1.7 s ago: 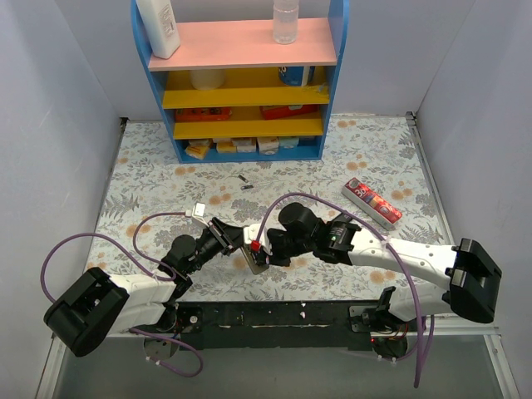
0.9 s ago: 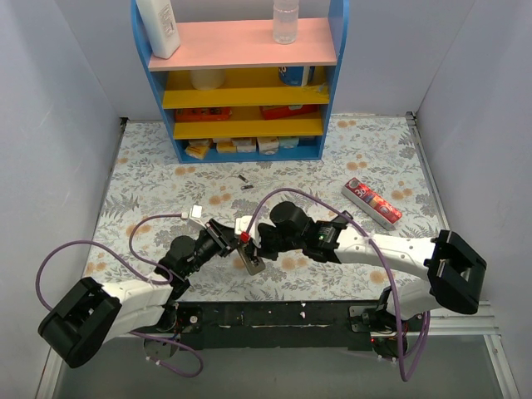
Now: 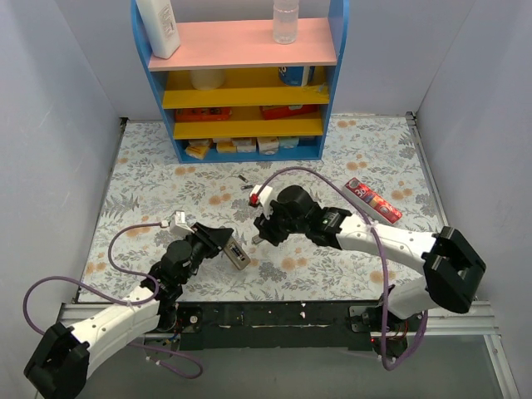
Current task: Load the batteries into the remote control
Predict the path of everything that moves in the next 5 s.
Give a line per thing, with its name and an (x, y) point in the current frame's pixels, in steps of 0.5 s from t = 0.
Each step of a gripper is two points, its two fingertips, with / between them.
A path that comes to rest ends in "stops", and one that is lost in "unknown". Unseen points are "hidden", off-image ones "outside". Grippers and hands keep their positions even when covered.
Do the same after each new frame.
grey remote control: (234, 251) (229, 251) (228, 251) (229, 253) (232, 254) (234, 253) (236, 252) (238, 252) (242, 251) (247, 249) (247, 249)
robot's left gripper: (228, 231)/(231, 228) (222, 232)/(226, 229) (222, 232)/(225, 230) (223, 235)/(227, 232) (226, 234)/(229, 232) (229, 232)/(233, 230) (230, 232)/(233, 230) (232, 231)/(235, 228) (239, 228)/(242, 226) (245, 226)/(247, 225) (246, 225)/(249, 224)
robot's right gripper: (259, 236)/(266, 223) (248, 230)/(255, 219) (246, 237)/(252, 228) (256, 250)/(261, 242) (272, 252)/(279, 241) (276, 249)/(290, 239) (276, 256)/(288, 248) (279, 252)/(288, 247) (283, 251)/(288, 247) (268, 251)/(273, 246) (260, 251)/(265, 246)

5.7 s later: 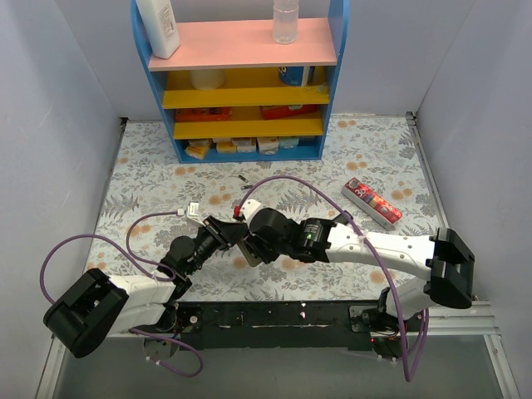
robot's left gripper: (247, 224)/(249, 223) (247, 224)/(249, 223) (247, 224)/(249, 222) (246, 224)/(248, 223) (246, 225)/(248, 224) (245, 225)/(248, 224) (246, 226)/(248, 225) (246, 231)/(248, 229) (244, 233)/(247, 232) (244, 235)/(247, 233) (249, 239)/(253, 238)
robot's right gripper: (256, 252)/(261, 247) (255, 253)/(260, 248) (256, 253)/(261, 248) (255, 253)/(260, 247) (254, 253)/(259, 248) (254, 253)/(259, 247) (255, 253)/(259, 248) (258, 244)/(258, 244) (274, 250)/(282, 243) (313, 260)/(323, 255) (275, 261)/(290, 251)

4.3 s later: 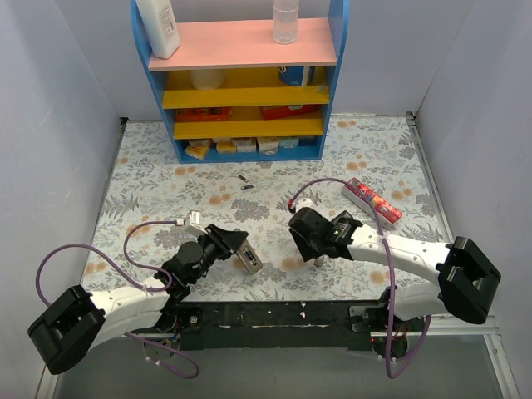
grey remote control: (247, 255) (250, 257) (253, 258) (255, 254) (260, 253) stops
robot's left gripper: (243, 233)/(246, 232) (246, 241)/(250, 239) (251, 235)/(254, 234) (249, 233)/(252, 231) (216, 233)/(231, 219) (193, 232)/(209, 216) (206, 231)/(227, 220) (225, 232)/(245, 224) (231, 231)/(251, 225) (235, 231)/(254, 225) (244, 233)/(262, 229)
robot's right gripper: (304, 252)/(316, 245) (298, 261)/(310, 255) (254, 264)/(269, 252) (247, 264)/(258, 256) (265, 270)/(275, 259) (262, 269)/(275, 254) (287, 261)/(301, 252) (315, 261)/(323, 259) (315, 261)/(320, 260) (317, 263)/(320, 263) (317, 258)/(318, 257)

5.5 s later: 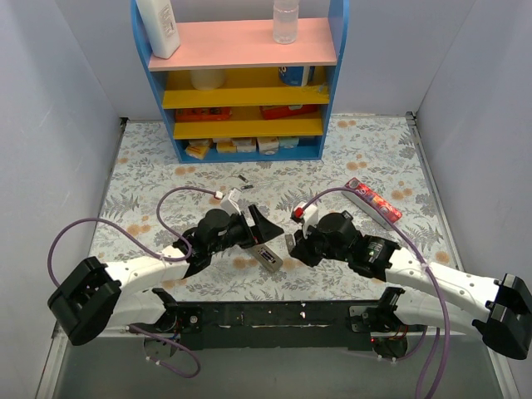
small grey battery cover: (290, 243) (282, 246) (277, 248) (270, 250) (273, 243) (276, 236) (278, 233) (277, 235) stops
robot's left gripper: (267, 235)/(283, 229) (278, 238)/(287, 235) (280, 236)/(281, 235) (270, 237)/(270, 237) (271, 234)/(271, 235) (270, 232)/(274, 239) (262, 223)/(276, 215) (267, 232)/(279, 221) (270, 230)/(276, 224) (270, 228)/(271, 227) (267, 229)/(268, 228)
robot's right gripper: (290, 253)/(291, 252) (282, 253)/(283, 251) (278, 254)/(283, 246) (273, 251)/(282, 238) (269, 250)/(273, 244) (271, 246)/(271, 246) (283, 233)/(283, 233) (281, 232)/(281, 232) (278, 233)/(278, 233) (276, 239)/(280, 233) (271, 250)/(283, 228)

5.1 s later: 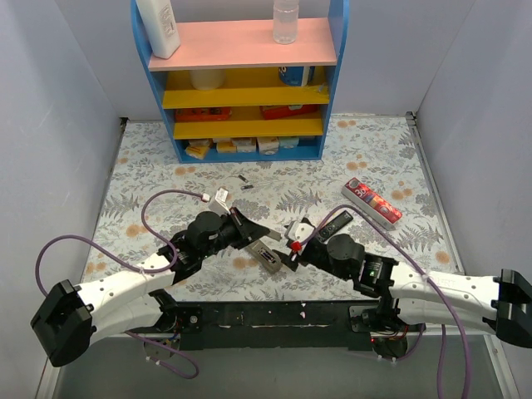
small grey battery cover: (274, 234) (277, 241) (278, 243) (278, 244) (277, 247) (274, 256) (269, 255) (267, 254) hidden hidden hidden
robot's left gripper: (267, 229)/(268, 228) (271, 236)/(272, 236) (273, 238)/(273, 238) (273, 239)/(273, 238) (269, 239)/(273, 238) (238, 231)/(256, 224) (237, 228)/(251, 221) (243, 233)/(255, 228) (244, 237)/(255, 232) (244, 239)/(255, 235) (244, 241)/(253, 236)
robot's right gripper: (272, 249)/(283, 227) (276, 258)/(282, 234) (276, 255)/(281, 238) (278, 250)/(280, 242) (277, 250)/(279, 244) (277, 260)/(280, 254) (273, 257)/(278, 253) (269, 257)/(273, 253) stops

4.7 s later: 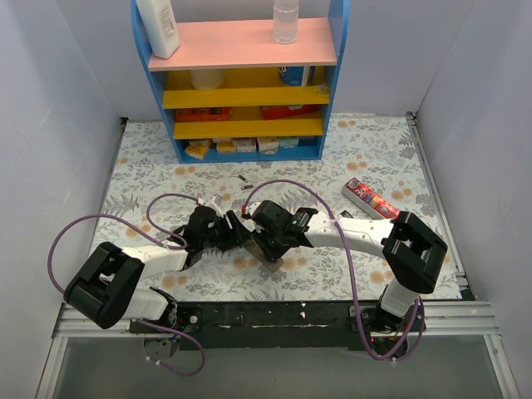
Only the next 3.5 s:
robot's left gripper: (244, 240)/(254, 236) (244, 241)/(253, 236) (243, 240)/(254, 235) (240, 240)/(254, 234) (238, 241)/(252, 234) (237, 241)/(251, 234) (221, 219)/(242, 210) (154, 204)/(177, 191)
robot's right gripper: (267, 257)/(272, 253) (267, 258)/(272, 254) (267, 258)/(272, 254) (261, 256)/(270, 248) (268, 253)/(276, 247) (269, 258)/(275, 253) (277, 232)/(292, 223) (362, 189)/(392, 193)

